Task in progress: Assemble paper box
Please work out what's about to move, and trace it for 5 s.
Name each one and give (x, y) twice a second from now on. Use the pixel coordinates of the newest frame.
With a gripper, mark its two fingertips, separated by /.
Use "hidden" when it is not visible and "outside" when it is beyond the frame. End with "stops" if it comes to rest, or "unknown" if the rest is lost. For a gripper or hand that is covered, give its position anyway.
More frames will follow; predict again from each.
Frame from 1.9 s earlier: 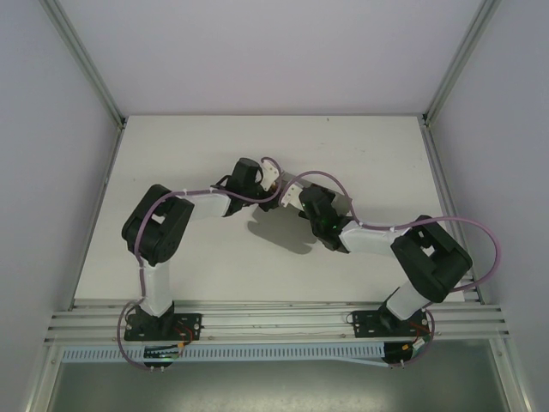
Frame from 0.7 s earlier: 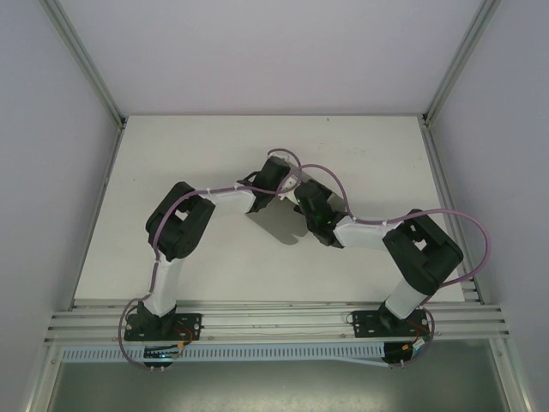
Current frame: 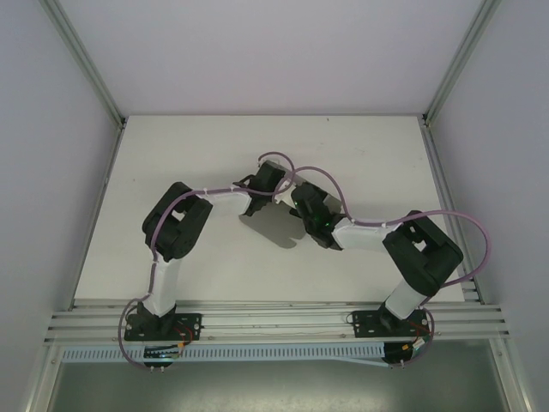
grey cardboard box: (288, 205) (287, 206) (285, 207) (280, 201) (279, 197) (280, 195) (282, 186) stops
robot's left gripper: (269, 183)/(276, 184) (263, 181)/(278, 184) (273, 177)/(274, 177) (266, 174)/(267, 174) (259, 166)/(260, 166) (260, 171)/(261, 171) (258, 169)/(260, 169) (262, 168)/(263, 168) (259, 164)/(260, 163) stops
robot's right gripper: (301, 185)/(301, 185) (300, 186)/(300, 186) (300, 186)/(300, 186) (300, 184)/(324, 163) (319, 160)/(349, 147) (305, 167)/(333, 155) (301, 152)/(330, 150) (307, 150)/(339, 152) (331, 167)/(364, 168) (336, 185)/(367, 188) (326, 183)/(355, 185)

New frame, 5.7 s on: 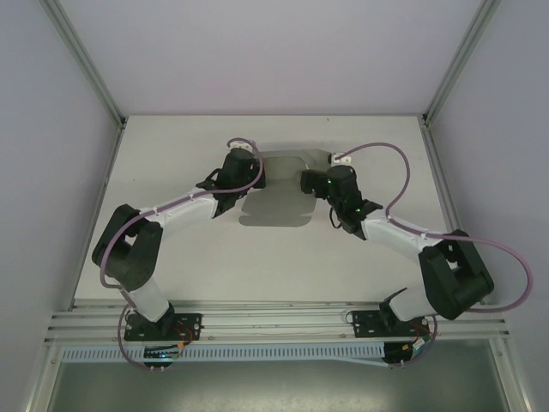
robot's right gripper: (307, 171)/(336, 171) (303, 166)/(333, 167) (321, 166)/(351, 165) (324, 164)/(346, 158) (320, 164)/(332, 158) (327, 165)/(327, 165) (329, 157)/(329, 157) (328, 155)/(328, 155) (321, 164)/(345, 160) (361, 152)/(383, 156) (324, 164)/(340, 163)

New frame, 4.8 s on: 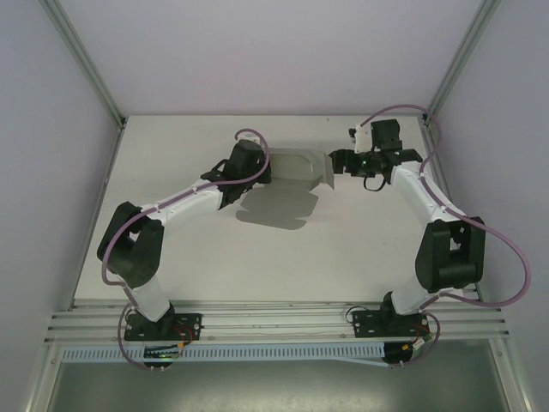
grey cardboard box: (283, 185) (279, 188) (279, 188) (282, 185) (285, 181) (286, 178) (293, 176) (298, 175) (300, 176) (299, 180) (295, 183)
robot's right gripper: (327, 161)/(344, 161) (310, 173)/(326, 170) (302, 178)/(316, 173) (299, 173)/(313, 168) (297, 166)/(310, 160) (296, 161)/(301, 158) (313, 150)/(317, 149) (321, 150)/(323, 149) (321, 154)/(325, 154) (318, 155)/(336, 152) (311, 150)/(340, 143)

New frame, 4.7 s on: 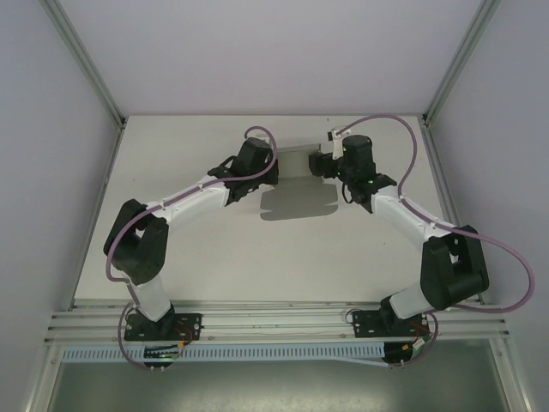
grey cardboard box: (298, 182) (293, 184) (273, 208) (267, 212) (274, 209) (279, 210) (280, 210) (280, 210) (279, 209) (276, 198) (280, 182)
robot's left gripper: (272, 163)/(273, 163) (271, 161)/(272, 161) (274, 183)/(275, 184) (276, 196)/(276, 197) (278, 190)/(278, 191) (281, 176)/(285, 194) (290, 155)/(297, 184) (233, 120)/(257, 140) (215, 147)/(242, 160) (208, 148)/(236, 158) (196, 141)/(227, 146)
robot's right gripper: (313, 154)/(335, 148) (316, 151)/(346, 147) (349, 165)/(382, 166) (355, 172)/(388, 174) (357, 172)/(389, 175) (355, 173)/(388, 176) (351, 177)/(382, 178) (304, 186)/(325, 170) (285, 198)/(294, 183) (284, 193)/(287, 190) (299, 200)/(301, 200)

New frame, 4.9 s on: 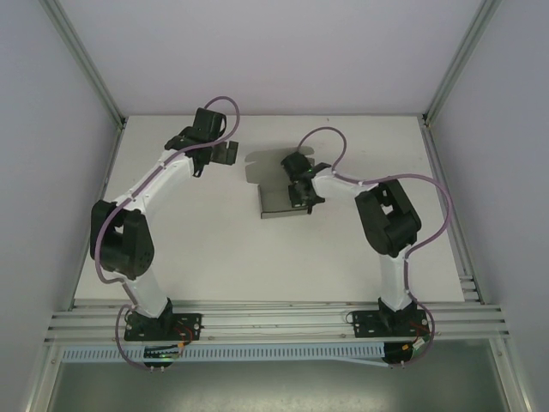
grey cardboard box: (280, 182) (280, 182) (280, 182) (280, 182) (279, 182) (278, 183) (274, 174) (274, 163) (278, 162) (277, 169) (276, 176)
robot's left gripper: (197, 142)/(228, 147) (200, 151)/(230, 158) (225, 151)/(249, 168) (244, 147)/(255, 164) (248, 153)/(255, 166) (252, 163)/(252, 163) (250, 160)/(250, 160) (251, 148)/(251, 148) (258, 142)/(258, 142) (261, 156)/(261, 156) (255, 177)/(265, 176)
robot's right gripper: (301, 197)/(303, 197) (294, 199)/(301, 198) (306, 168)/(335, 163) (305, 163)/(317, 145) (307, 168)/(311, 161) (307, 169)/(309, 167) (303, 165)/(303, 165) (297, 147)/(298, 147) (297, 148)/(297, 148) (299, 161)/(299, 161) (299, 172)/(299, 172)

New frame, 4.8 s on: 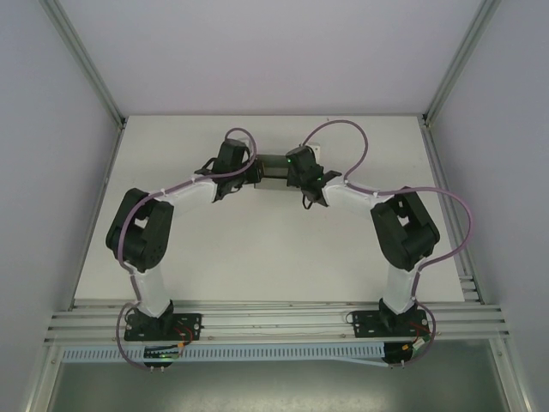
grey cardboard box: (277, 173) (274, 182) (274, 185) (273, 185) (272, 185) (272, 186) (273, 187) (274, 187) (274, 188) (276, 191) (277, 194)
robot's left gripper: (258, 167)/(262, 167) (239, 180)/(261, 177) (227, 147)/(253, 137) (244, 176)/(264, 166) (250, 186)/(263, 177) (250, 187)/(262, 181) (251, 190)/(262, 184) (251, 191)/(262, 185) (247, 187)/(260, 182) (254, 182)/(261, 179) (258, 186)/(260, 184)
robot's right gripper: (299, 168)/(299, 168) (299, 177)/(299, 177) (298, 181)/(298, 181) (296, 182)/(296, 182) (293, 197)/(299, 194) (298, 211)/(319, 203) (290, 172)/(314, 169) (286, 179)/(301, 179) (288, 179)/(296, 179) (289, 179)/(299, 179) (284, 179)/(305, 185)

